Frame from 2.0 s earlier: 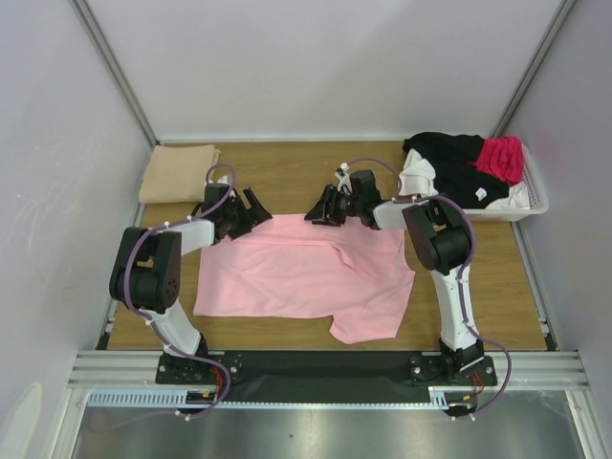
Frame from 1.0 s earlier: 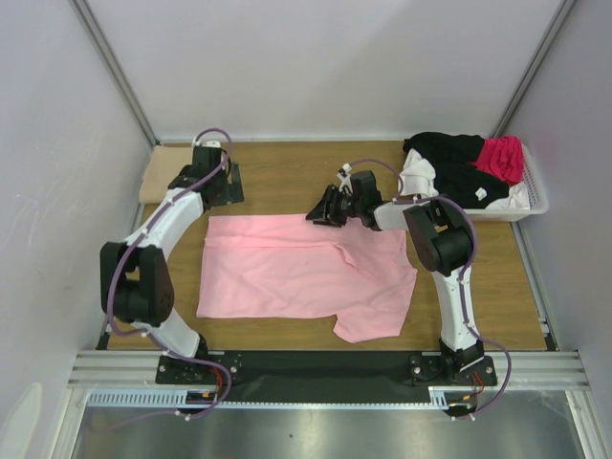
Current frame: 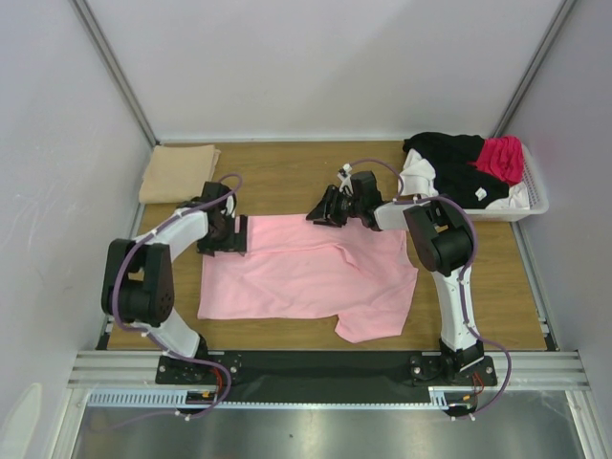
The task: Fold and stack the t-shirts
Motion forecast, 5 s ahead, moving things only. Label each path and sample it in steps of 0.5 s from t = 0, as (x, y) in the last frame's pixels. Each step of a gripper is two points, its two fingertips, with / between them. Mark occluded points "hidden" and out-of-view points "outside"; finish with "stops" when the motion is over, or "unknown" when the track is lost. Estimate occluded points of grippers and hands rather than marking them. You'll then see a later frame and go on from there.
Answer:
pink t-shirt: (314, 272) (314, 272) (317, 273) (317, 273) (317, 273) (317, 273) (315, 269) (311, 254) (309, 240) (310, 233) (311, 232)
robot's left gripper: (215, 254)/(242, 254) (216, 240)/(244, 236) (246, 218)/(267, 206) (252, 215)/(271, 201) (245, 220)/(266, 207) (236, 216)/(258, 204) (238, 225)/(260, 212) (238, 207)/(258, 193) (231, 198)/(251, 184) (233, 193)/(253, 181) (211, 167)/(238, 156)
robot's right gripper: (308, 218)/(315, 222) (310, 219)/(318, 222) (322, 213)/(332, 215) (339, 245)/(348, 247) (340, 235)/(352, 237) (366, 220)/(381, 222) (367, 234)/(382, 236) (355, 213)/(368, 216) (361, 197)/(374, 201) (361, 196)/(374, 199) (348, 163)/(373, 168)

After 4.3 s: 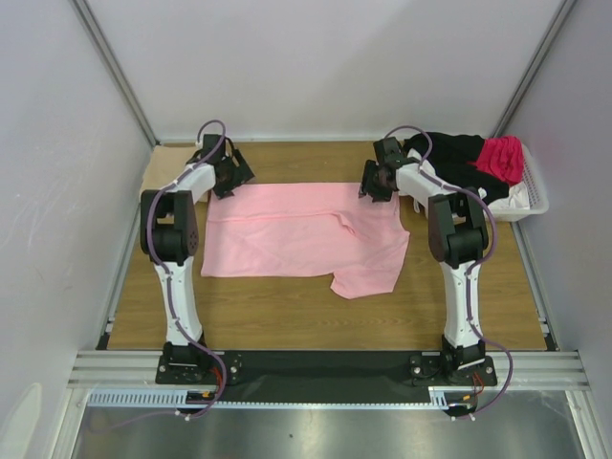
robot's left gripper: (233, 194)/(253, 181) (226, 181)/(251, 170) (197, 219)/(225, 204) (268, 218)/(294, 211) (320, 219)/(337, 204) (340, 228)/(352, 209) (337, 227)/(347, 210) stops
robot's right gripper: (361, 196)/(374, 200) (349, 180)/(370, 185) (377, 201)/(403, 210) (374, 221)/(390, 229) (372, 206)/(386, 214) (383, 203)/(397, 212) (382, 225)/(393, 233) (373, 232)/(383, 238) (369, 238)/(378, 243) (375, 241)/(375, 241) (377, 236)/(377, 236)

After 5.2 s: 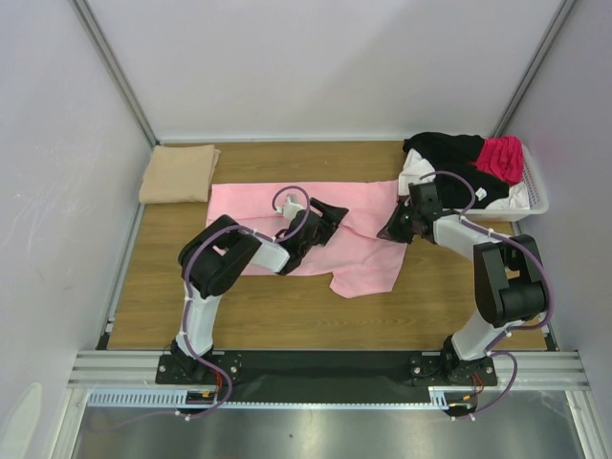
robot's left gripper: (336, 225)/(346, 209) (348, 226)/(358, 210) (348, 227)/(358, 211) (345, 221)/(352, 208) (339, 218)/(342, 213) (331, 224)/(333, 219) (329, 222)/(333, 216) (330, 228)/(336, 222) (333, 229)/(337, 225) stops

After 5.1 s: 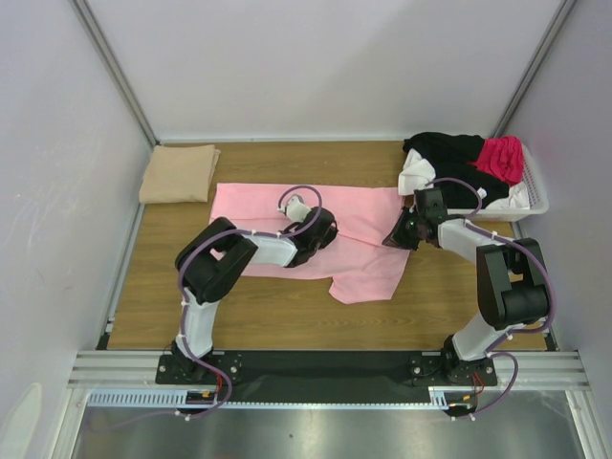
robot's left gripper: (334, 228)/(334, 228) (332, 231)/(332, 231) (321, 228)/(334, 216) (291, 191)/(305, 181) (335, 222)/(348, 216) (341, 230)/(357, 224) (332, 231)/(347, 225) (330, 232)/(345, 226) (336, 226)/(338, 225) (334, 227)/(334, 227) (327, 231)/(331, 229)
robot's right gripper: (385, 242)/(385, 242) (385, 243)/(385, 243) (379, 232)/(393, 239) (371, 207)/(380, 211) (374, 198)/(376, 199) (375, 204)/(376, 204) stops

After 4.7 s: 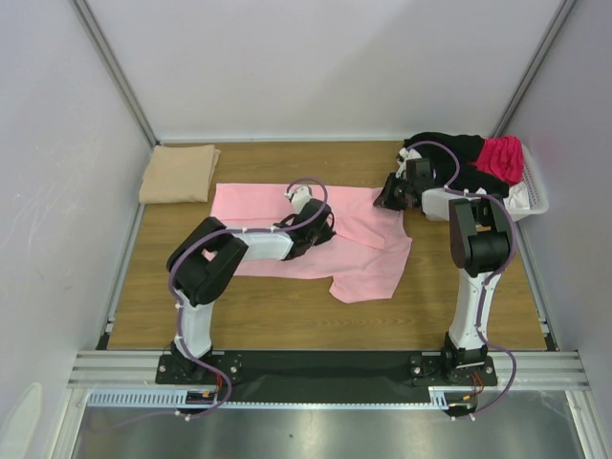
robot's left gripper: (330, 230)/(330, 230) (324, 232)/(336, 227) (330, 228)/(338, 224) (332, 230)/(337, 227) (335, 228)/(335, 228) (334, 226)/(334, 226) (332, 229)/(332, 229) (323, 233)/(334, 229) (353, 217)/(367, 213) (370, 231)/(384, 229) (368, 234)/(383, 232)

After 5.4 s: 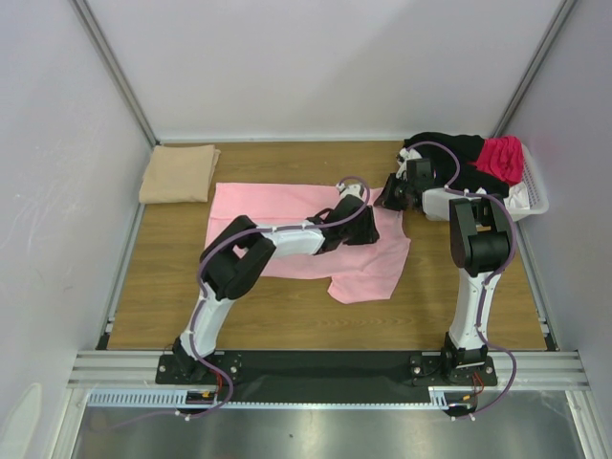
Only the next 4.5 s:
robot's left gripper: (363, 237)/(378, 236) (358, 240)/(375, 241) (316, 196)/(341, 195) (254, 203)/(278, 196) (251, 211)/(272, 203) (248, 204)/(269, 195) (242, 190)/(264, 181) (205, 226)/(229, 213) (271, 270)/(290, 263) (314, 259)/(332, 256)
robot's right gripper: (376, 204)/(376, 204) (376, 204)/(376, 204) (369, 196)/(376, 197) (356, 185)/(370, 188) (358, 204)/(371, 207) (353, 192)/(367, 195) (346, 176)/(364, 180) (367, 210)/(387, 216) (387, 272)/(405, 282) (387, 280)/(404, 290)

